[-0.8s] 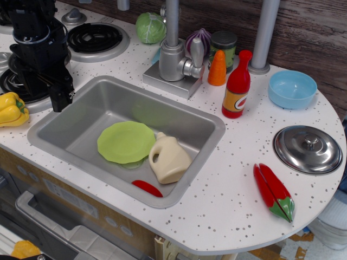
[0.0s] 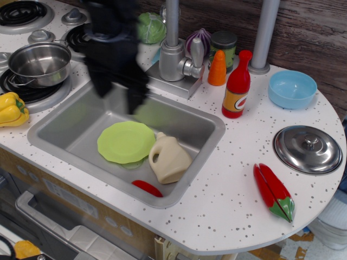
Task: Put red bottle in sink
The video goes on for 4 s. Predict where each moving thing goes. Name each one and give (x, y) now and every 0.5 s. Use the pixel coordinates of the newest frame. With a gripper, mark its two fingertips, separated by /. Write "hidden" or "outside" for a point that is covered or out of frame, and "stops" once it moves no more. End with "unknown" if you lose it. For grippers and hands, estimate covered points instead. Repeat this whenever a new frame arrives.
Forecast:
red bottle: (237, 87) (237, 86) (236, 86) (235, 86) (229, 86) (222, 87) (173, 89) (123, 97) (120, 115)
black gripper: (102, 96)/(133, 113) (143, 90)/(174, 105) (185, 83)/(215, 98) (217, 78)/(247, 91) (215, 78)/(241, 91) (212, 78)/(236, 90) (162, 81)/(185, 93) (112, 90)/(134, 102) (108, 110)/(129, 120)

